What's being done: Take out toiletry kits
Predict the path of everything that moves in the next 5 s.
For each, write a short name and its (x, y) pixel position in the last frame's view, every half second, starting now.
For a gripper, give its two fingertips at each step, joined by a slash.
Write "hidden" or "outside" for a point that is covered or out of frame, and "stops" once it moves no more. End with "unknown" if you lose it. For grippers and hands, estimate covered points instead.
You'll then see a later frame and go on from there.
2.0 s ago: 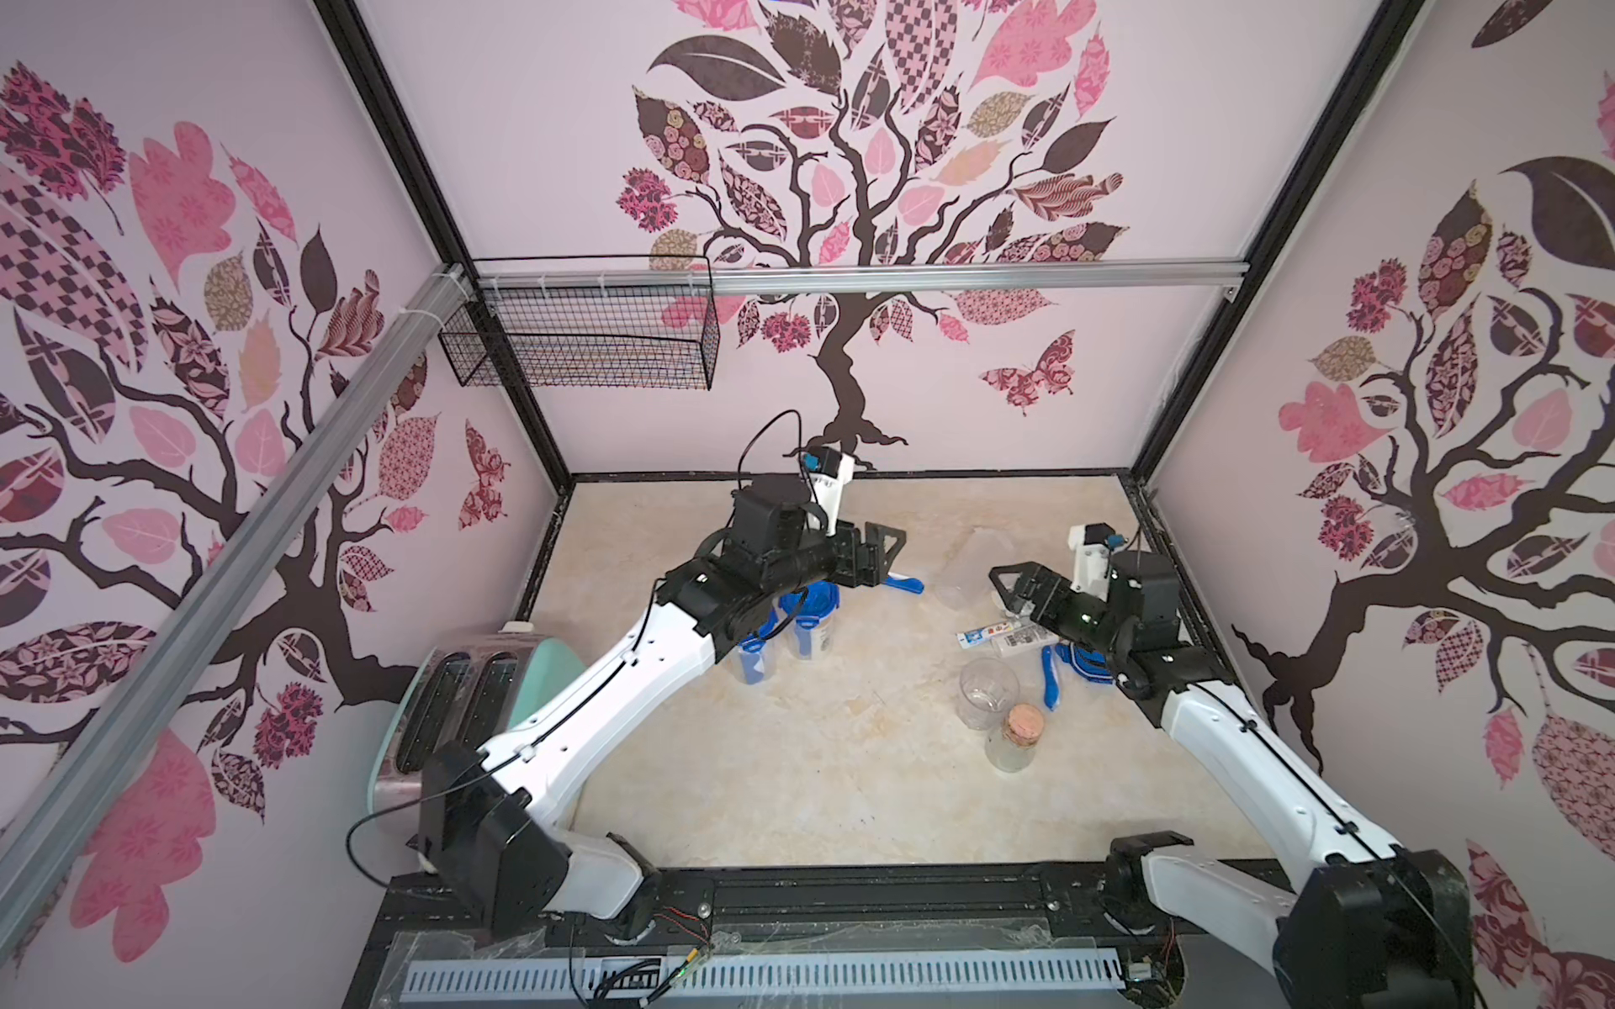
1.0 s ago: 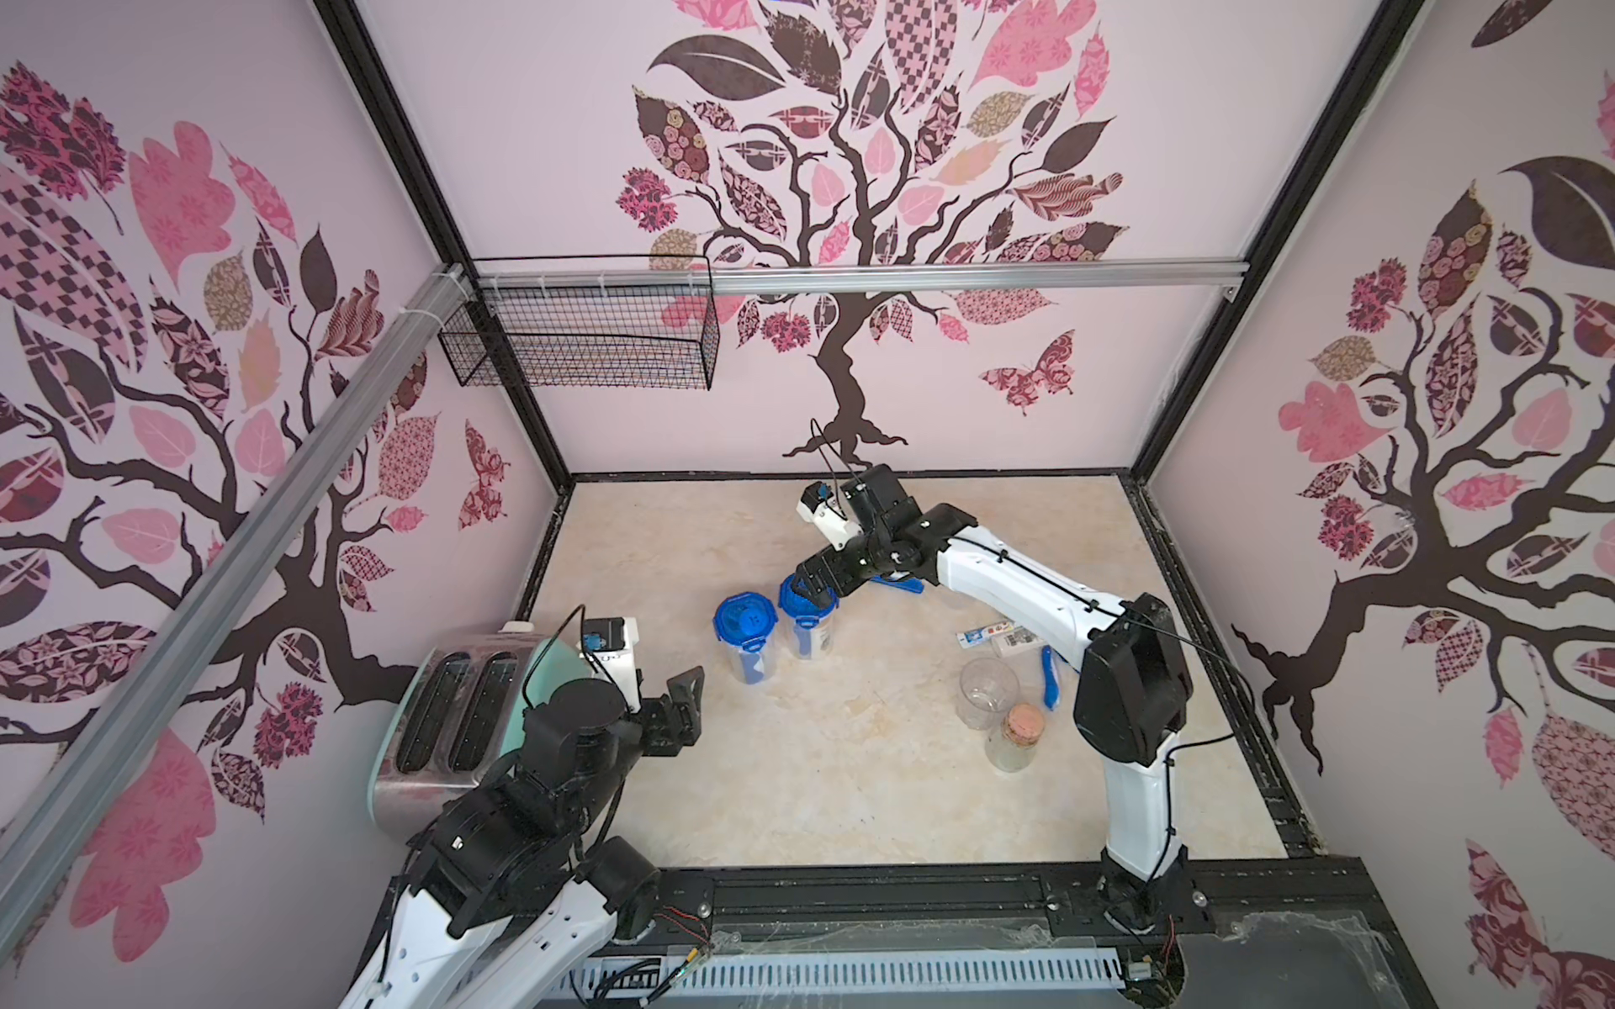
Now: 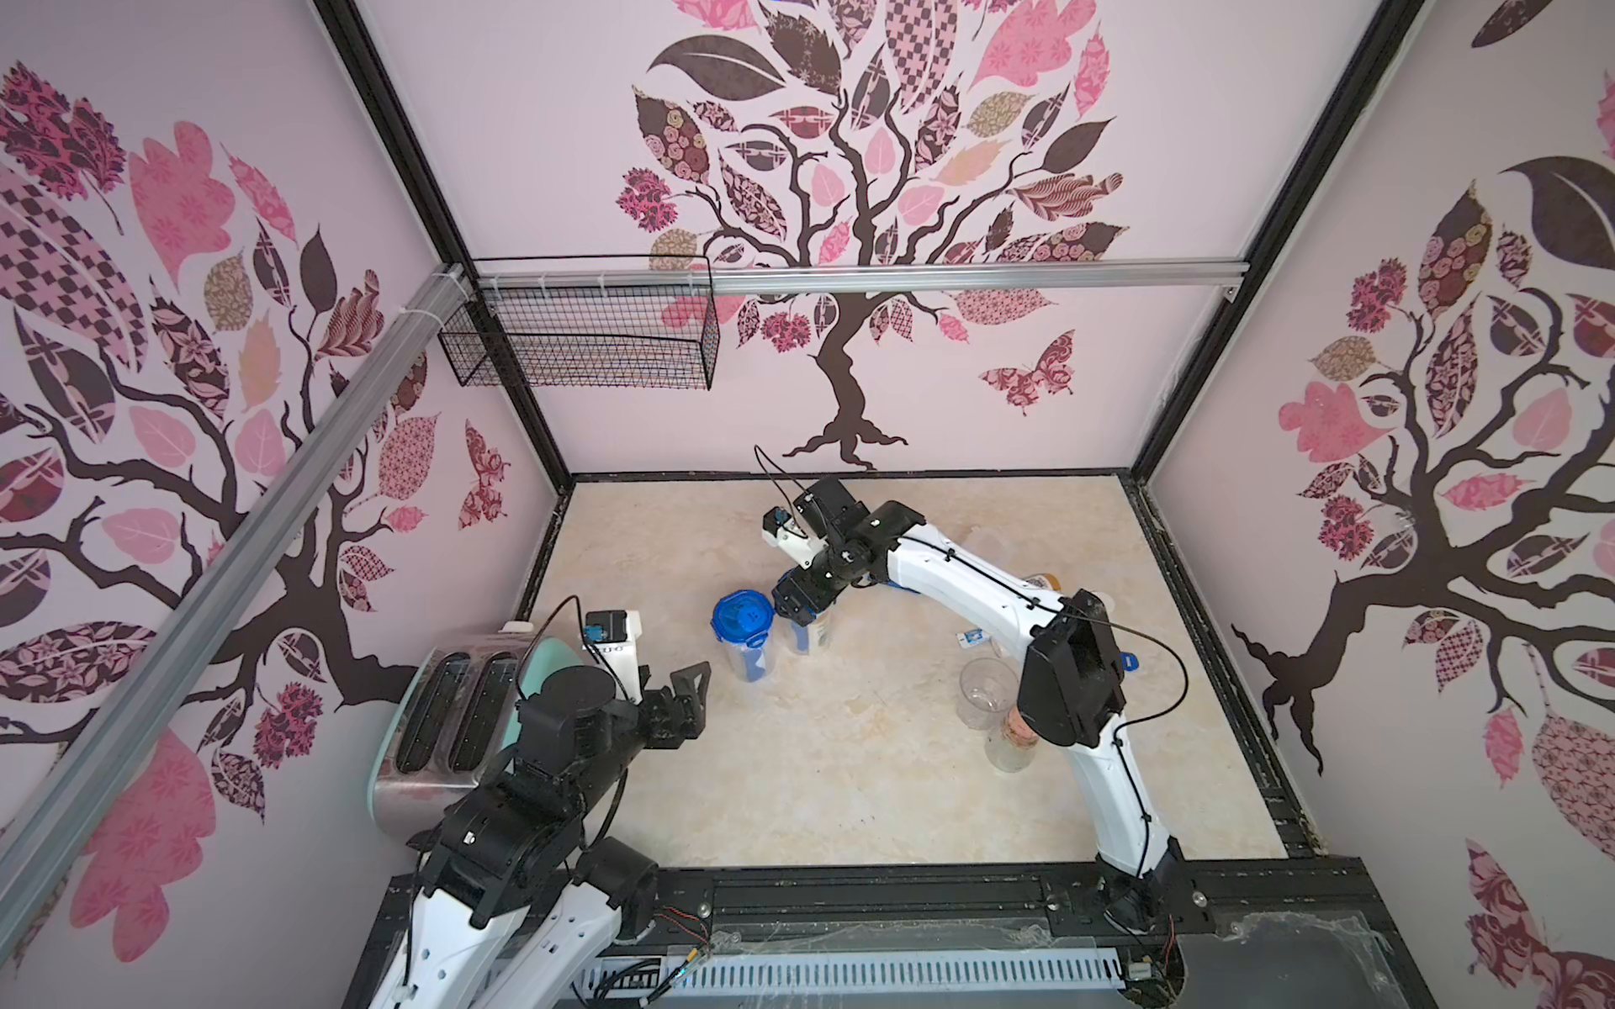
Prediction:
clear container with blue lid: (807, 610) (807, 610) (845, 648) (852, 677) stops
robot's left gripper: (651, 669)/(709, 667) (652, 669)/(709, 668) (656, 670)/(713, 670) (661, 671)/(718, 671) (666, 671)/(722, 671) (689, 658)/(739, 656) (818, 631)/(842, 634) (860, 651)/(869, 651) stops
robot's right gripper: (778, 612)/(816, 574) (780, 612)/(819, 577) (820, 649)/(862, 613) (828, 675)/(869, 638) (821, 683)/(863, 639) (842, 635)/(894, 593) (914, 669)/(958, 651) (899, 714)/(921, 703) (880, 729)/(898, 719) (873, 736)/(892, 726) (856, 732)/(875, 723)

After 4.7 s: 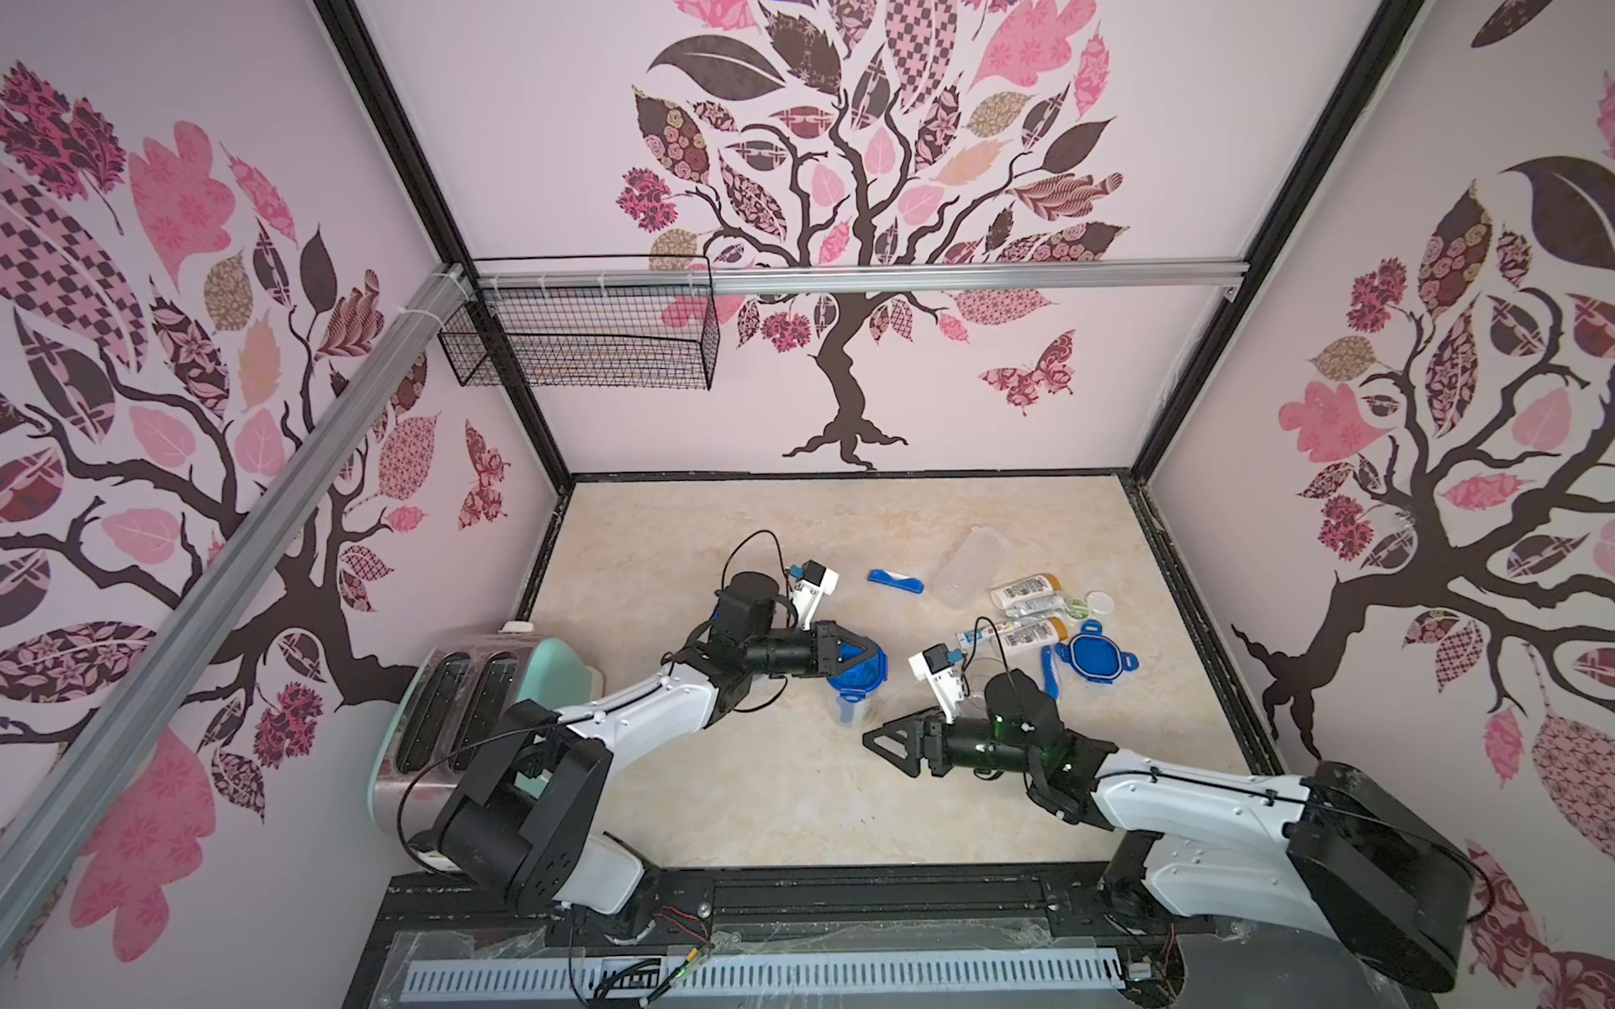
robot's right gripper: (863, 741)/(882, 731) (856, 731)/(877, 722) (848, 715)/(869, 708) (839, 712)/(858, 705) (836, 719)/(853, 706) (832, 728)/(847, 707) (822, 732)/(832, 701) (828, 723)/(846, 704) (822, 718)/(841, 701) (821, 704)/(844, 691) (830, 691)/(855, 683)

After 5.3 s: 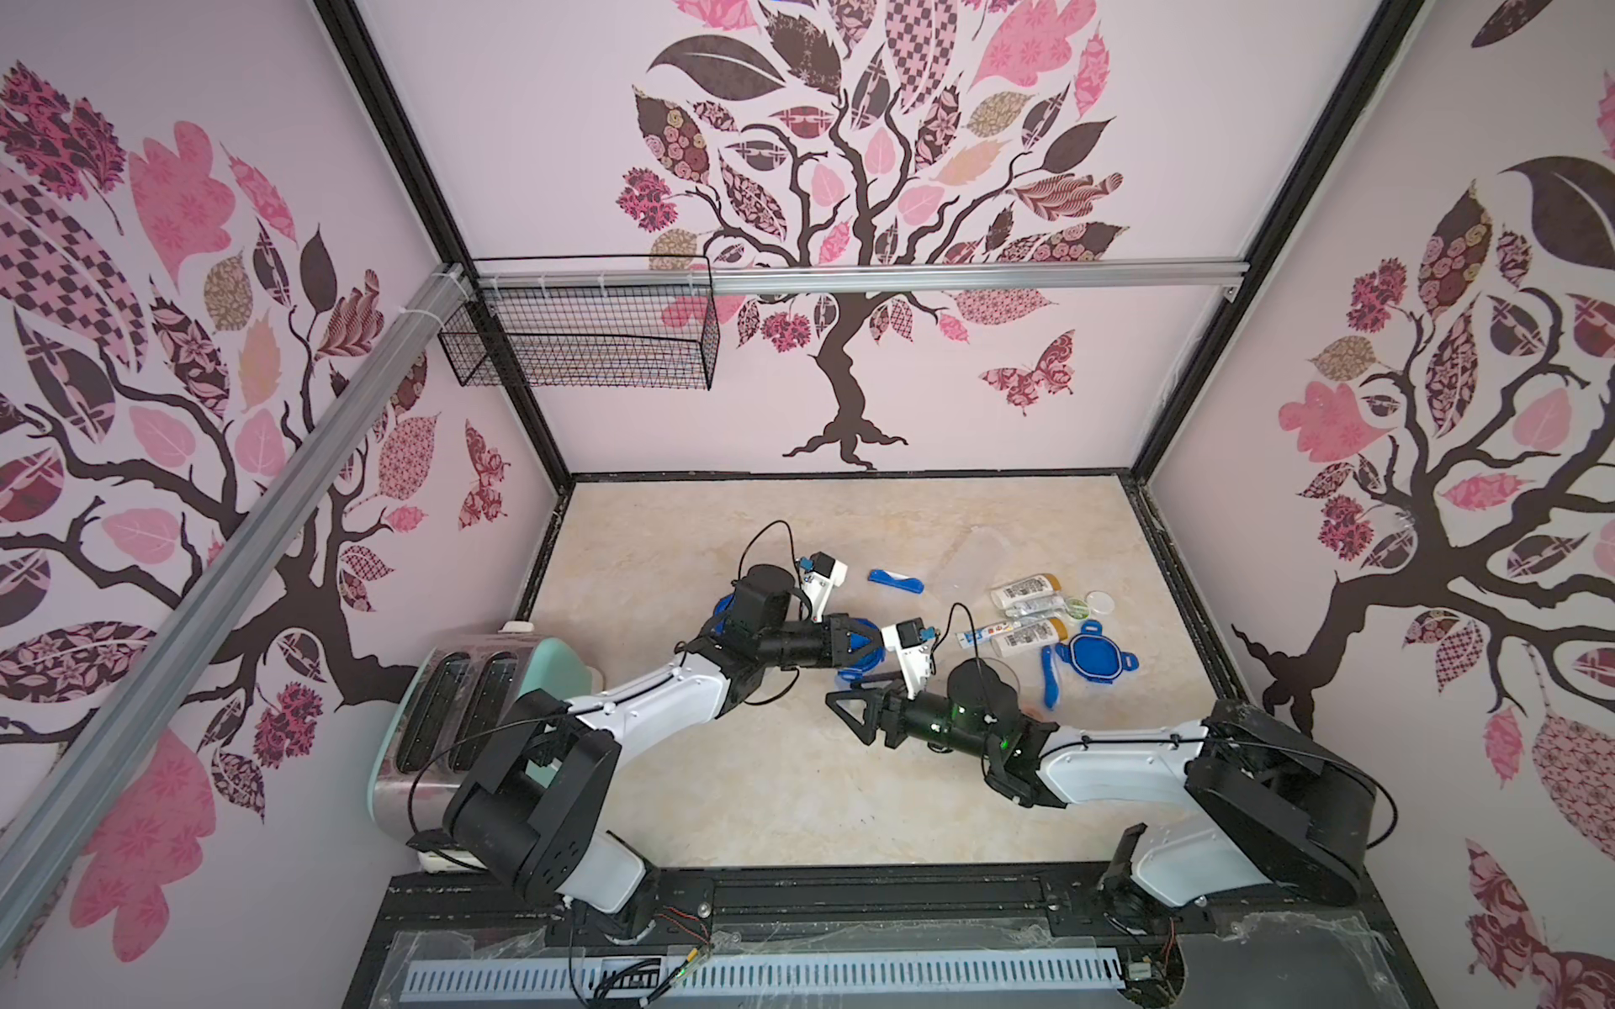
robot's left gripper: (879, 640)/(879, 640) (880, 642)/(881, 642) (882, 645)/(883, 645) (882, 645)/(883, 645) (874, 648)/(879, 647) (850, 627)/(871, 626) (809, 655)/(831, 652) (807, 648)/(827, 643) (812, 651)/(831, 646) (816, 650)/(833, 646) (843, 634)/(858, 633)
robot's right gripper: (827, 697)/(851, 682) (824, 709)/(845, 685) (825, 718)/(844, 689) (818, 735)/(827, 694) (839, 749)/(844, 684) (868, 698)/(886, 645) (857, 636)/(885, 610) (854, 661)/(877, 641) (851, 696)/(871, 674) (848, 714)/(869, 692) (867, 727)/(885, 701)

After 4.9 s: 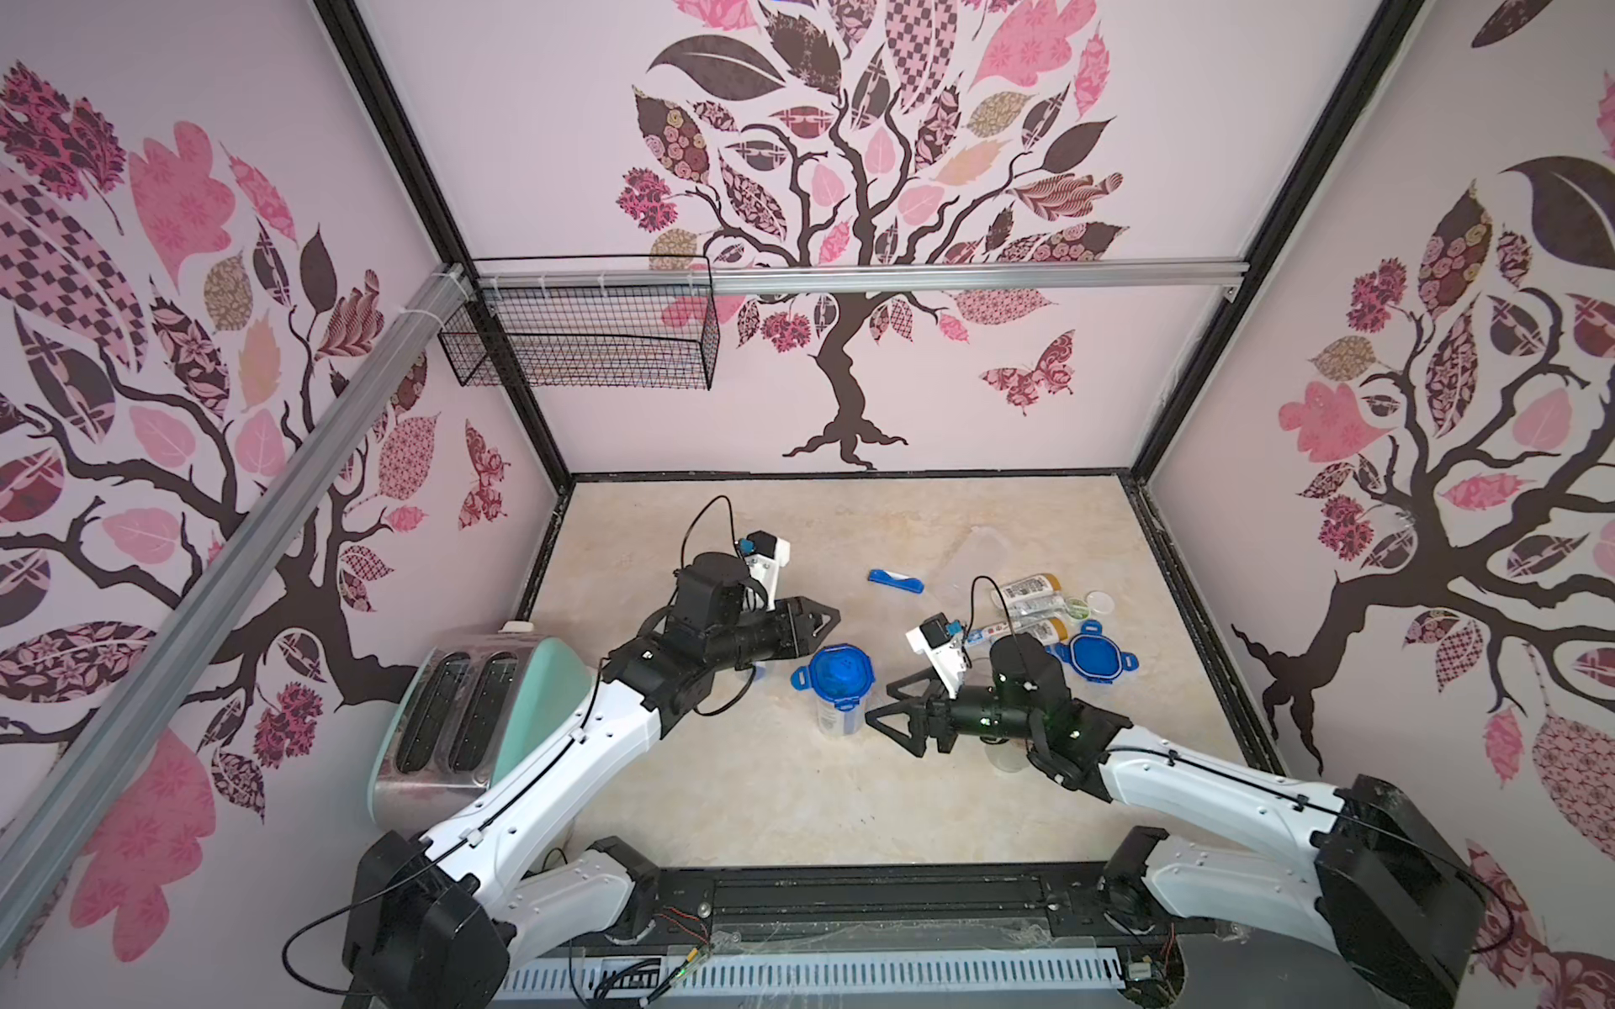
robot's left gripper: (823, 618)/(839, 616) (856, 672)/(864, 671) (858, 671)/(862, 670) (857, 669)/(860, 668) (858, 667)/(862, 667) (858, 666)/(860, 665) (859, 663)/(861, 663) (864, 662)/(866, 661) (867, 662)/(870, 661) (852, 642)/(862, 641) (809, 692)/(831, 689)
robot's right gripper: (866, 720)/(886, 693) (856, 746)/(868, 722) (841, 739)/(852, 718) (839, 736)/(853, 718) (834, 730)/(848, 713) (829, 734)/(841, 711) (828, 746)/(835, 715) (831, 759)/(834, 719) (836, 772)/(835, 721) (860, 761)/(861, 700) (854, 678)/(876, 639)

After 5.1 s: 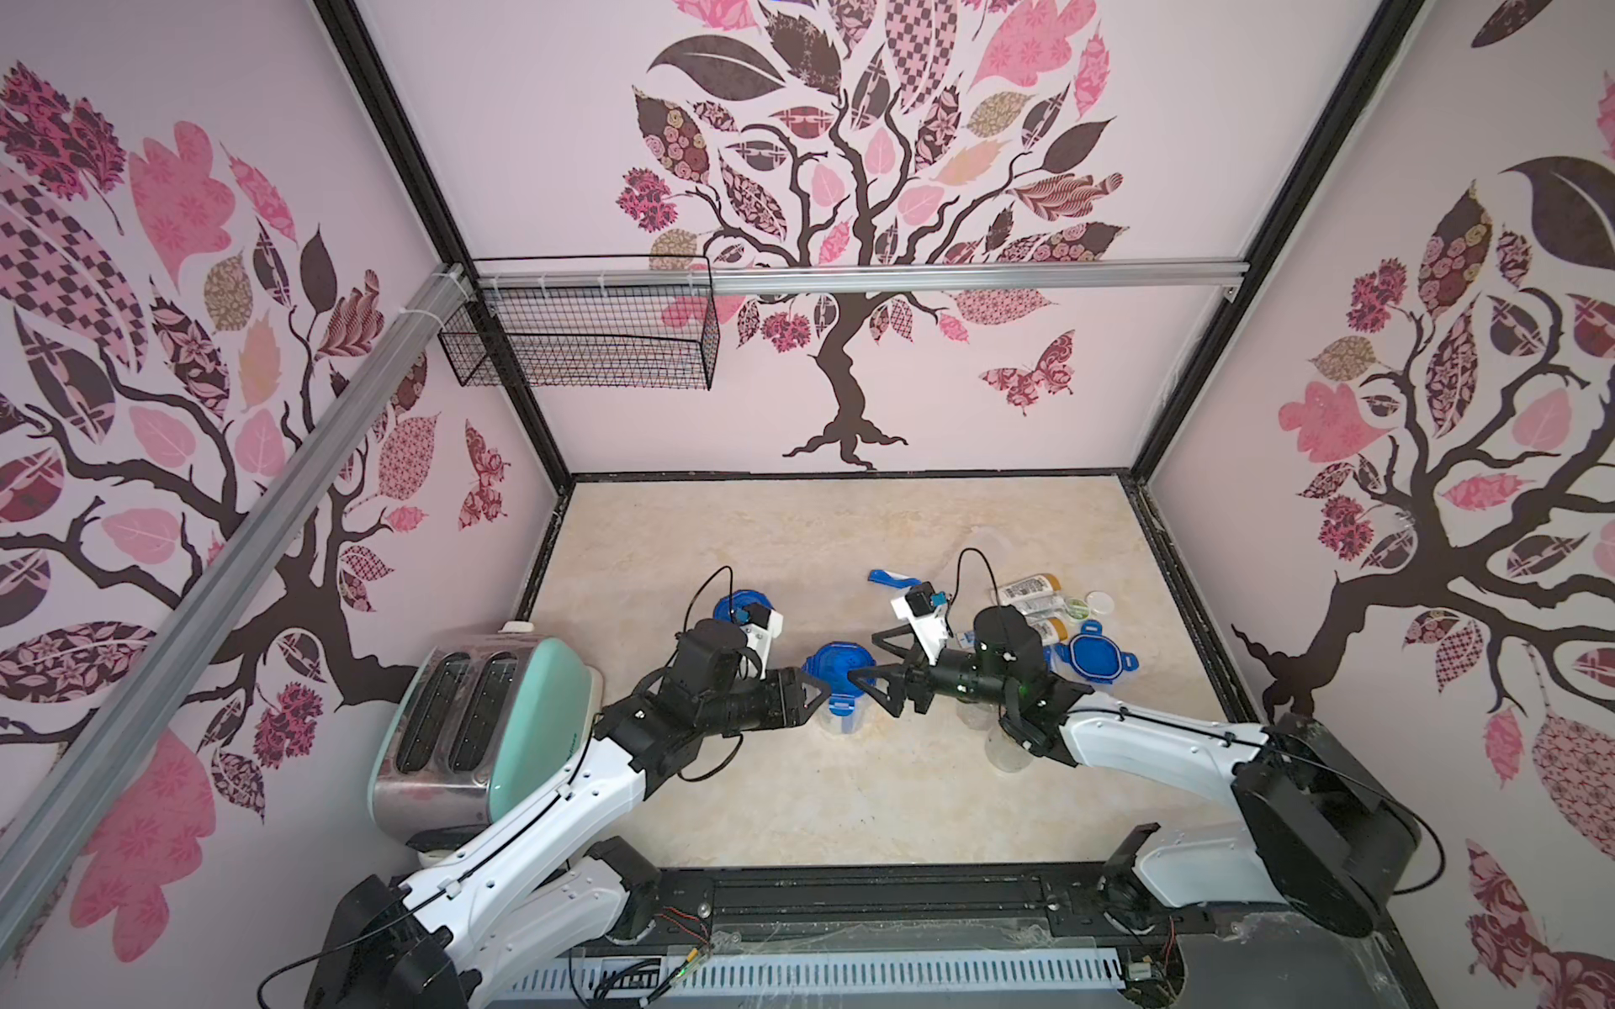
robot's left gripper: (807, 693)/(830, 690) (810, 680)/(831, 676) (822, 659)/(840, 655) (831, 653)/(848, 649) (824, 654)/(846, 650) (818, 652)/(838, 651) (830, 660)/(847, 659) (799, 657)/(820, 654) (809, 663)/(826, 660) (830, 657)/(844, 655) (814, 657)/(844, 652)
robot's right gripper: (849, 674)/(873, 640) (857, 703)/(874, 672) (855, 741)/(866, 705) (846, 747)/(856, 714) stops

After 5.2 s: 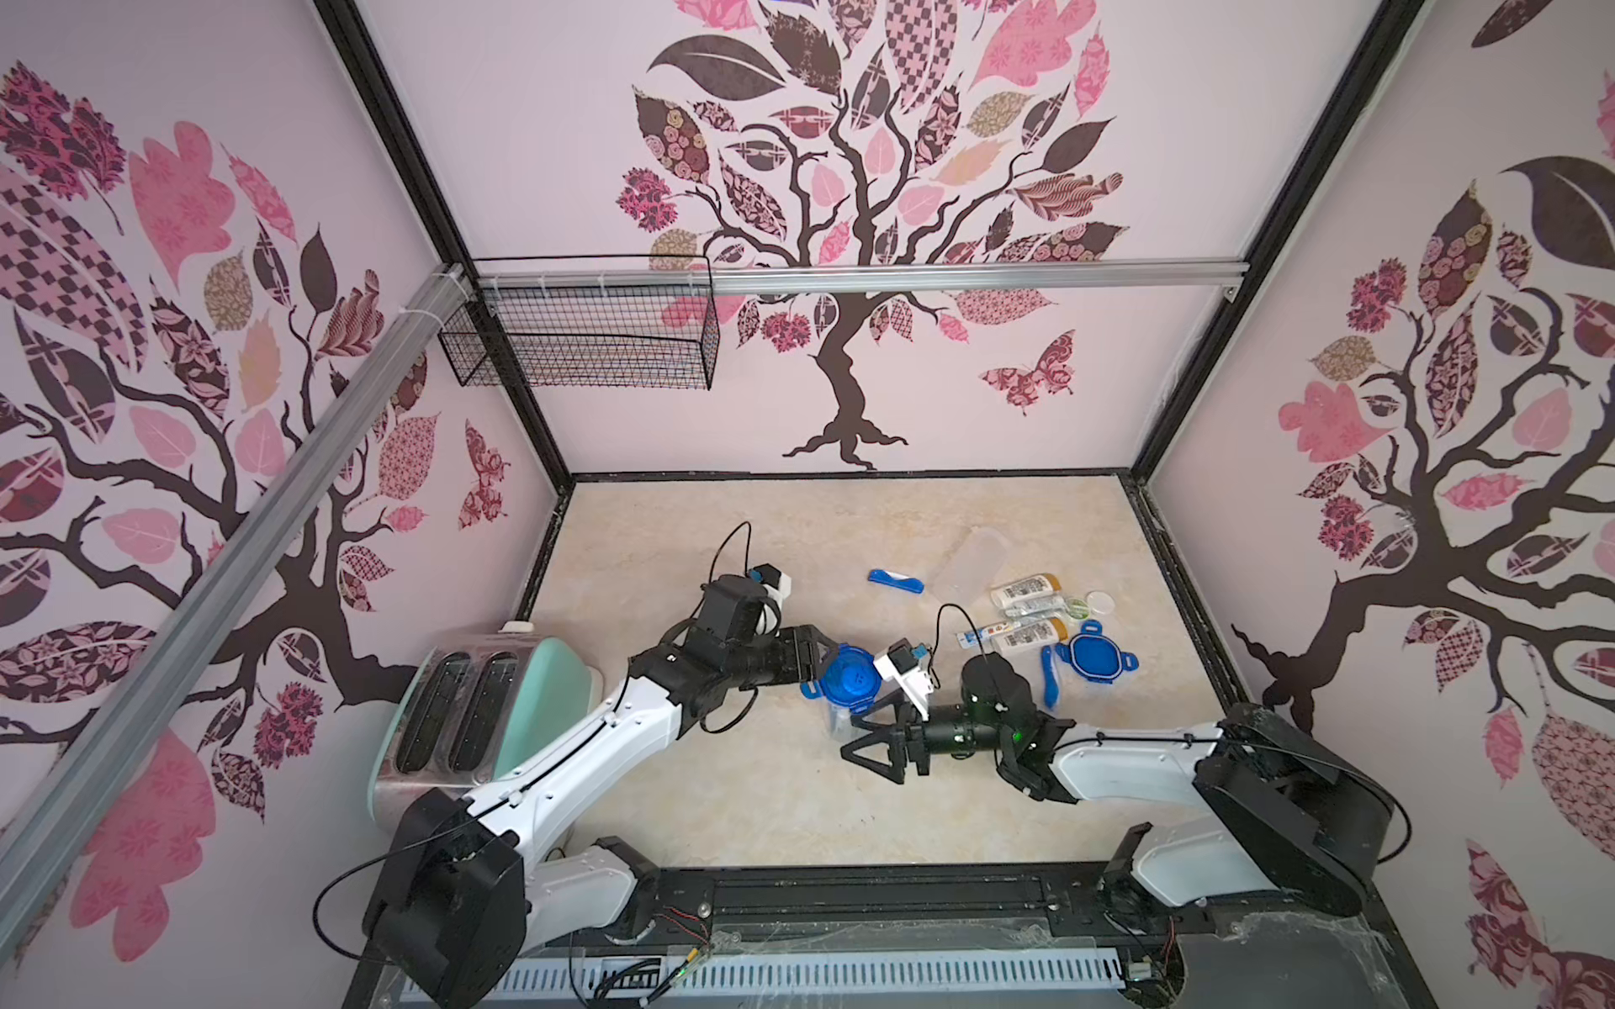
robot's left gripper: (803, 653)/(837, 648) (792, 650)/(826, 646) (831, 663)/(851, 663) (858, 669)/(867, 669) (859, 667)/(864, 667) stops

